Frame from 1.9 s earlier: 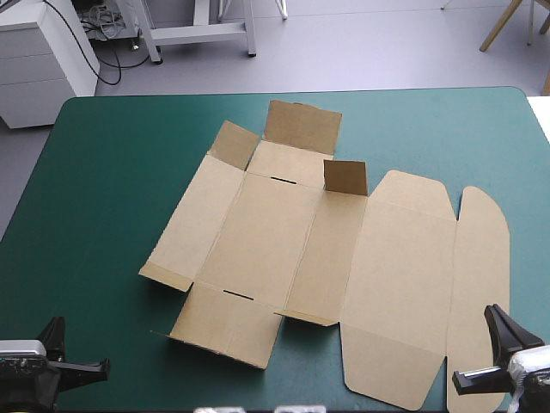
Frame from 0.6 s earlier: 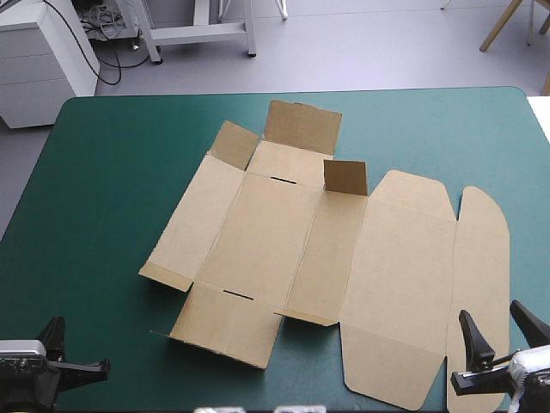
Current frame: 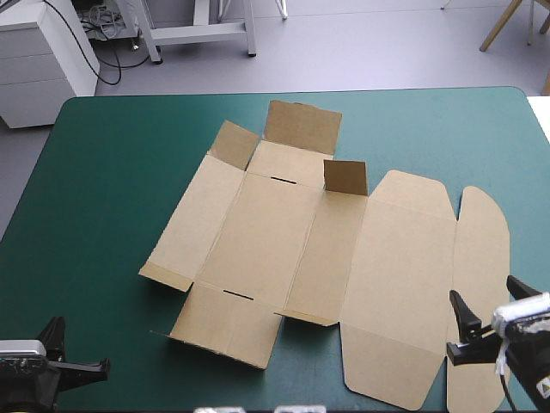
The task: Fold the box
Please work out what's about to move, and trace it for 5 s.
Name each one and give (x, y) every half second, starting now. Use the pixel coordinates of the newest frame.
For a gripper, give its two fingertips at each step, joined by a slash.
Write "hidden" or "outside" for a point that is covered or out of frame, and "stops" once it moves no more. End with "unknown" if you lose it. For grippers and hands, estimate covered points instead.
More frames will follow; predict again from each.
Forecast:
brown cardboard box: (330, 257) (330, 257) (330, 257) (330, 257) (330, 257) (324, 256) (318, 255) (311, 260) (305, 273) stops
right gripper: (452, 291)/(510, 276) (404, 201)/(458, 186) (351, 166)/(383, 154) (341, 178)/(363, 166) (343, 186)/(356, 173) (337, 186)/(346, 175) (331, 186)/(335, 178) (322, 191)/(323, 185) (311, 203)/(312, 197) (308, 204)/(308, 198) (313, 202)/(317, 193)

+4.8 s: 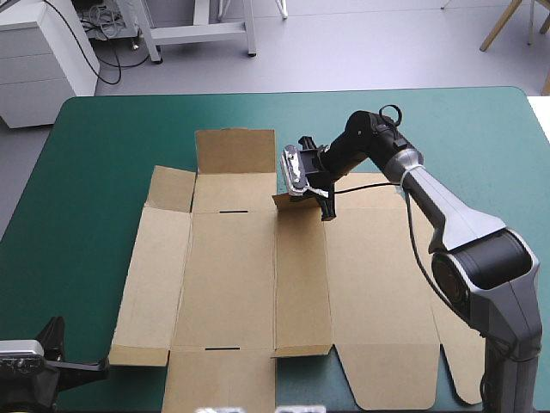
left gripper: (58, 318)/(0, 319) (68, 303)/(5, 306) (78, 288)/(9, 292) (86, 268)/(16, 271) (101, 240)/(41, 233) (137, 249)/(94, 233) (162, 263)/(129, 247) (185, 272)/(156, 255) (197, 274)/(170, 258) (182, 269)/(175, 262) (180, 256)/(175, 251)
right gripper: (302, 202)/(302, 194) (334, 200)/(348, 191) (366, 199)/(395, 187) (402, 207)/(444, 195) (440, 252)/(480, 245) (443, 283)/(471, 278) (447, 296)/(462, 291) (448, 304)/(456, 301) (446, 306)/(454, 303) stops

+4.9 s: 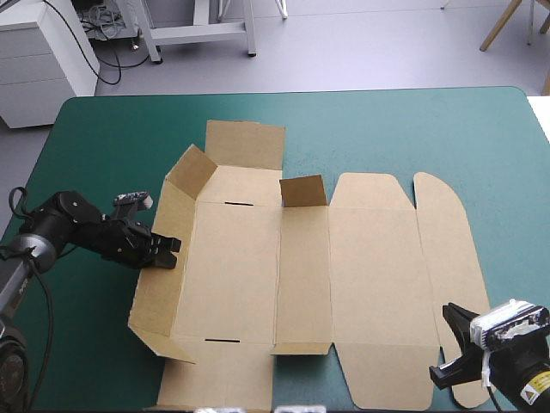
brown cardboard box: (312, 270) (302, 270) (293, 270) (287, 272) (294, 281) (302, 290) (302, 290) (302, 290) (299, 290) (293, 290) (285, 289)
left gripper: (175, 262)/(170, 256) (203, 228)/(200, 226) (231, 193)/(230, 195) (256, 169)/(256, 174) (266, 186)/(266, 192) (276, 203)/(276, 209) stops
right gripper: (444, 307)/(452, 304) (444, 307)/(452, 304) (444, 307)/(452, 304) (444, 306)/(454, 302) (442, 302)/(465, 294) (441, 298)/(475, 286) (427, 224)/(472, 221) (410, 145)/(446, 148) (412, 144)/(438, 147) (411, 174)/(426, 167) (409, 201)/(417, 186)

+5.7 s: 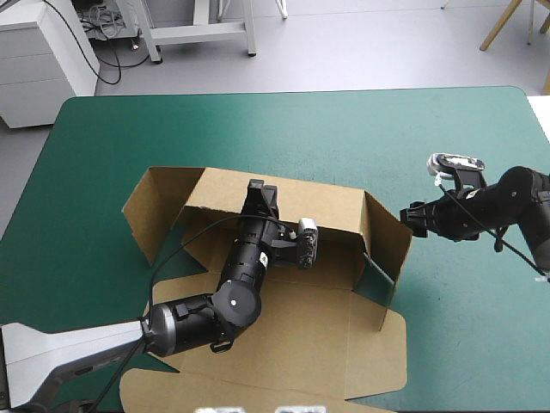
brown cardboard box: (270, 286) (267, 286) (265, 286) (263, 286) (262, 286) (259, 285) (256, 284) (274, 277) (312, 266) (323, 262) (324, 265)
left gripper: (268, 200)/(267, 206) (267, 199)/(266, 205) (266, 198)/(266, 204) (266, 198)/(266, 204) (266, 198)/(265, 204) (263, 197)/(262, 203) (258, 183)/(259, 208) (274, 171)/(271, 222) (276, 168)/(273, 220) (267, 170)/(265, 215) (212, 154)/(192, 162)
right gripper: (404, 222)/(411, 212) (383, 246)/(388, 238) (360, 264)/(365, 258) (336, 268)/(349, 263) (331, 260)/(355, 256) (339, 251)/(360, 251) (341, 245)/(352, 244) (350, 227)/(358, 226) (389, 208)/(397, 208) (400, 204)/(409, 204) (401, 206)/(410, 206)

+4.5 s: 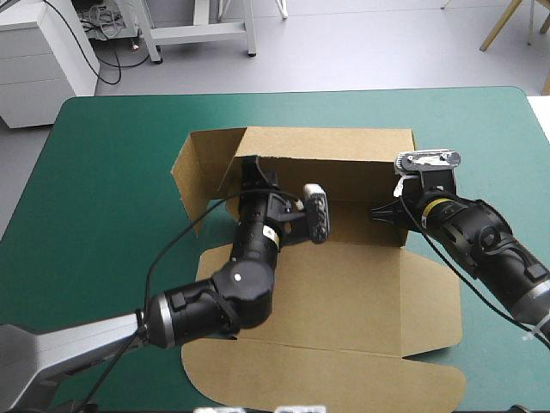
brown cardboard box: (323, 262) (324, 265) (323, 272) (317, 278) (318, 277) (326, 274) (327, 274) (327, 274) (327, 274) (327, 274) (333, 274)
left gripper: (266, 170)/(264, 214) (207, 152)/(185, 157) (123, 154)/(101, 139) (76, 169)/(60, 152) (73, 174)/(57, 156) (73, 174)/(57, 156) (82, 189)/(65, 170) (87, 197)/(70, 176) stops
right gripper: (400, 204)/(409, 204) (401, 206)/(410, 206) (395, 208)/(404, 208) (390, 206)/(400, 206) (385, 194)/(402, 193) (374, 177)/(403, 174) (381, 170)/(413, 167) (376, 177)/(413, 172) (369, 188)/(408, 182) (372, 194)/(401, 188) (382, 194)/(394, 191)

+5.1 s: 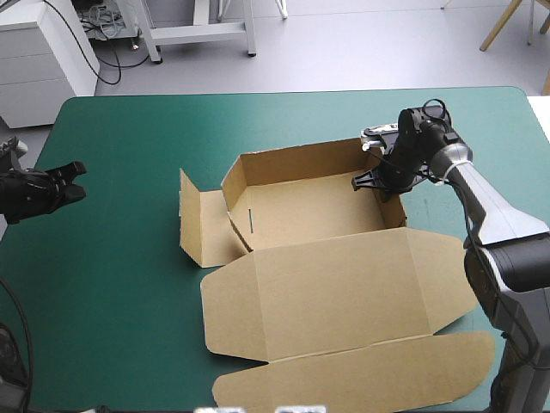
brown cardboard box: (333, 274) (333, 251) (313, 233) (291, 223) (306, 219) (320, 215) (332, 214) (334, 221) (330, 232) (324, 244) (331, 241)
left gripper: (85, 194)/(68, 174) (84, 193)/(73, 179) (95, 192)/(91, 186) (121, 194)/(119, 190) (154, 188)/(152, 183) (187, 183)/(185, 176) (217, 176)/(216, 169) (238, 169)/(237, 161) (245, 170)/(239, 164) (236, 178)/(221, 174) (226, 178)/(211, 177)
right gripper: (383, 194)/(393, 192) (396, 162)/(405, 159) (392, 140)/(401, 137) (380, 130)/(389, 127) (384, 125)/(393, 122) (388, 120)/(397, 117) (392, 118)/(400, 115) (391, 124)/(400, 122) (379, 133)/(388, 131) (362, 140)/(370, 138) (365, 140)/(374, 138)

